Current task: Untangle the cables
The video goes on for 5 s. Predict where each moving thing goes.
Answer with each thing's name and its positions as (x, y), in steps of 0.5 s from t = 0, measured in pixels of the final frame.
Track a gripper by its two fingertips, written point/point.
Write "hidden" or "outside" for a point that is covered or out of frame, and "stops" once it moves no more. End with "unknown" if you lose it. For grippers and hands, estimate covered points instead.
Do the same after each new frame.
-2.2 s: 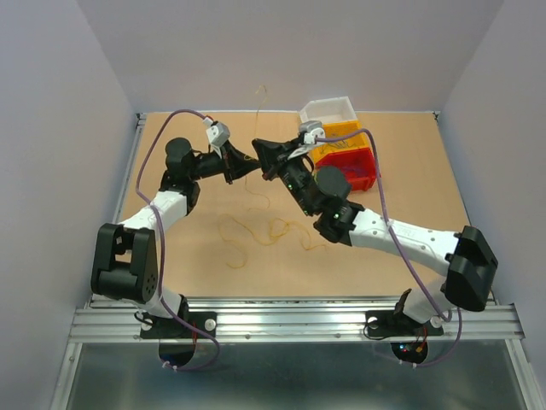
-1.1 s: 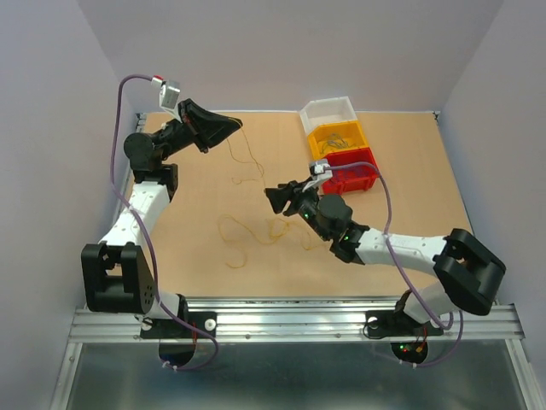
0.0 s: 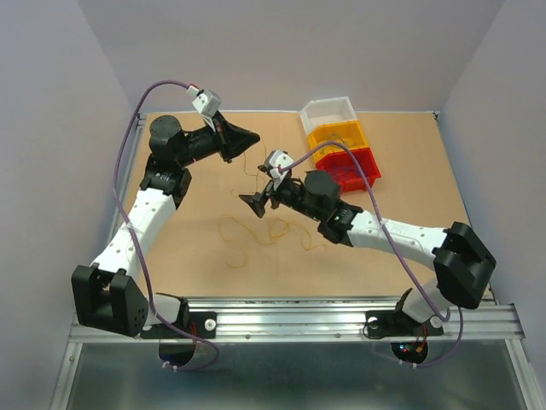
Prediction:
thin yellow cable: (251, 173) (249, 183) (267, 181) (268, 182) (280, 159) (290, 138) (298, 125) (312, 121) (325, 120) stops
robot's left gripper: (259, 135)/(259, 135) (257, 132)/(257, 132) (267, 144)/(267, 144) (278, 147)/(279, 148) (283, 146)/(287, 149) (279, 148)/(283, 151) (269, 136)/(275, 141) (262, 132)/(269, 136) stops
robot's right gripper: (239, 194)/(256, 167) (241, 181)/(241, 181) (268, 187)/(268, 187) (261, 168)/(261, 168) (279, 135)/(279, 135) (315, 102)/(315, 102) (304, 111)/(304, 111) (321, 95)/(321, 95) (328, 109)/(328, 109) (345, 115)/(345, 115) (348, 118)/(348, 118)

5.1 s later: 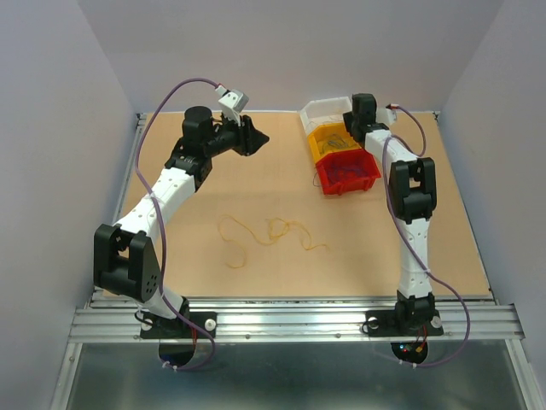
thin yellow cable: (328, 120) (328, 120) (328, 121) (327, 123) (322, 125) (318, 126) (321, 123) (327, 120) stops
robot's right gripper: (349, 118)/(349, 118) (343, 108)/(343, 111) (343, 105)/(345, 117) (346, 106)/(353, 121) (330, 117)/(340, 125) (327, 120)/(332, 125) (334, 117)/(334, 117) (353, 113)/(353, 113) (354, 113)/(354, 113) (340, 113)/(342, 116) (344, 109)/(355, 119)

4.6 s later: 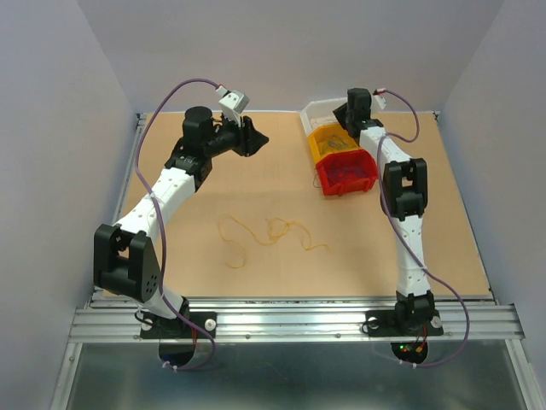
thin yellow cable: (326, 120) (326, 120) (326, 120) (328, 126) (331, 132) stops
thin yellow cable: (294, 234) (294, 234) (294, 234) (294, 234) (294, 234) (294, 227) (299, 180) (307, 170) (303, 167) (301, 170) (303, 181)
white plastic bin: (328, 116) (328, 116) (328, 116) (332, 122) (335, 128) stops
yellow plastic bin: (338, 142) (338, 142) (338, 142) (340, 149) (342, 155) stops
red plastic bin: (347, 172) (347, 172) (347, 172) (349, 180) (351, 188) stops
robot's left gripper: (261, 133)/(269, 138) (253, 136)/(267, 145) (273, 172)/(285, 188) (285, 208)/(290, 225) (283, 224)/(286, 234) (285, 217)/(285, 217) (285, 167)/(285, 167) (289, 153)/(289, 153) (290, 158)/(290, 158) (292, 161)/(292, 161) (300, 173)/(300, 173)
robot's right gripper: (338, 110)/(342, 116) (345, 111)/(357, 120) (333, 135)/(346, 138) (332, 151)/(345, 153) (337, 154)/(352, 155) (333, 150)/(350, 149) (302, 167)/(311, 154) (291, 166)/(301, 154) (307, 153)/(323, 140) (303, 175)/(312, 156) (298, 179)/(304, 164)

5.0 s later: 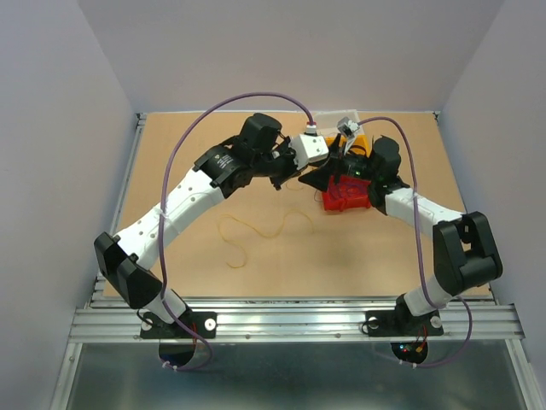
thin yellow cable: (303, 181) (310, 190) (308, 192) (302, 196) (300, 199) (298, 202) (299, 201) (299, 195) (297, 193) (299, 179) (311, 129)
robot's left gripper: (300, 173)/(300, 173) (301, 178)/(301, 178) (294, 170)/(294, 170) (293, 176)/(293, 176) (292, 177)/(292, 177) (289, 187)/(289, 187) (293, 184)/(293, 184) (293, 183)/(293, 183) (291, 183)/(291, 183) (281, 160)/(291, 179) (254, 139)/(275, 161)
robot's right gripper: (298, 179)/(304, 164) (299, 176)/(299, 176) (300, 179)/(300, 173) (301, 185)/(300, 171) (302, 186)/(300, 171) (306, 194)/(301, 174) (307, 201)/(300, 178) (281, 188)/(285, 168) (281, 188)/(286, 172) (283, 173)/(283, 173) (308, 121)/(308, 121)

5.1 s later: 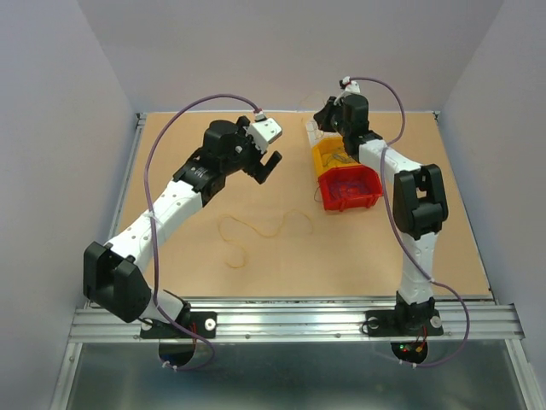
thin yellow cable: (314, 118) (325, 116) (327, 126) (328, 132) stops
thin yellow cable: (257, 232) (257, 232) (257, 232) (257, 232) (257, 232) (261, 231) (268, 229) (276, 223) (276, 219) stops
robot's left gripper: (255, 141)/(275, 164) (257, 171)/(271, 194) (254, 174)/(268, 197) (248, 180)/(263, 202) (237, 205)/(247, 231) (228, 224)/(226, 251) (238, 226)/(237, 239) (249, 215)/(249, 215) (255, 205)/(255, 205) (252, 209)/(252, 209) (253, 212)/(253, 212)
robot's right gripper: (313, 116)/(313, 116) (328, 109)/(328, 109) (334, 123)/(336, 122) (330, 119)/(348, 111) (327, 128)/(350, 120) (321, 133)/(343, 125) (321, 137)/(342, 129) (313, 150)/(329, 140) (282, 226)/(291, 209) (280, 228)/(290, 210) (271, 229)/(281, 208)

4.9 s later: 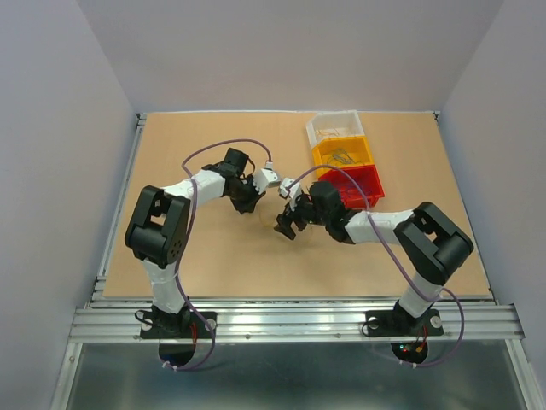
thin yellow cable: (273, 218) (273, 222) (273, 221) (270, 223) (282, 230) (297, 168) (313, 146) (321, 145) (322, 148) (322, 147) (314, 135)
robot's left gripper: (253, 211)/(253, 211) (254, 215)/(254, 215) (253, 216)/(253, 216) (247, 206)/(251, 214) (224, 166)/(233, 176) (217, 160)/(227, 171) (224, 160)/(234, 171) (267, 132)/(278, 142) (292, 143)/(302, 150) (310, 151)/(310, 151) (297, 139)/(297, 139)
robot's right gripper: (272, 229)/(283, 208) (267, 235)/(276, 213) (263, 221)/(267, 212) (273, 228)/(273, 228) (272, 207)/(272, 207) (304, 129)/(304, 129) (339, 112)/(339, 112) (347, 128)/(347, 128) (352, 125)/(352, 125) (353, 126)/(353, 126) (351, 120)/(351, 120)

